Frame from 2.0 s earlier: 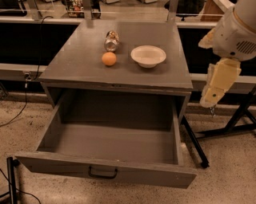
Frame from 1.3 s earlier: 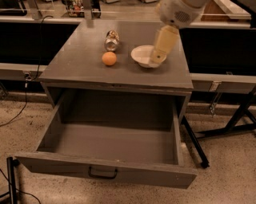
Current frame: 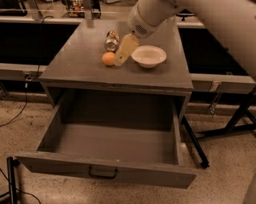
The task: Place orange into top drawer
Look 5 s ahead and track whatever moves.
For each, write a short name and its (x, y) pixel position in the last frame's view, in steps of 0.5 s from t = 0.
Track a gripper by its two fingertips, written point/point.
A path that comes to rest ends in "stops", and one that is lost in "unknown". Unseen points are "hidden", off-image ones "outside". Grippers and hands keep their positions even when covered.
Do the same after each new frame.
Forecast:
orange: (109, 59) (109, 59) (109, 59) (109, 59) (109, 59) (108, 59) (106, 60) (103, 61) (97, 57) (88, 58) (79, 73)
robot gripper with yellow fingers: (118, 64)/(130, 19) (109, 69)/(122, 27) (101, 75)/(114, 35) (103, 75)/(118, 38) (103, 76)/(118, 40) (102, 76)/(115, 43) (100, 73)/(109, 48) (99, 70)/(104, 54) (92, 65)/(96, 52) (83, 66)/(86, 52) (75, 82)/(76, 67)

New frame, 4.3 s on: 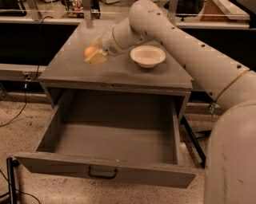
orange: (91, 53) (82, 68) (74, 84) (68, 97) (68, 101) (77, 113) (86, 123) (89, 127) (89, 128) stops
robot gripper with yellow fingers: (87, 61)/(90, 48) (77, 77)/(79, 62) (70, 94)/(71, 78) (63, 107)/(65, 90) (62, 111)/(65, 94) (72, 122)/(75, 106) (80, 131)/(84, 117) (83, 134)/(87, 120) (84, 135)/(88, 121) (83, 135)/(88, 120) (81, 141)/(91, 114)

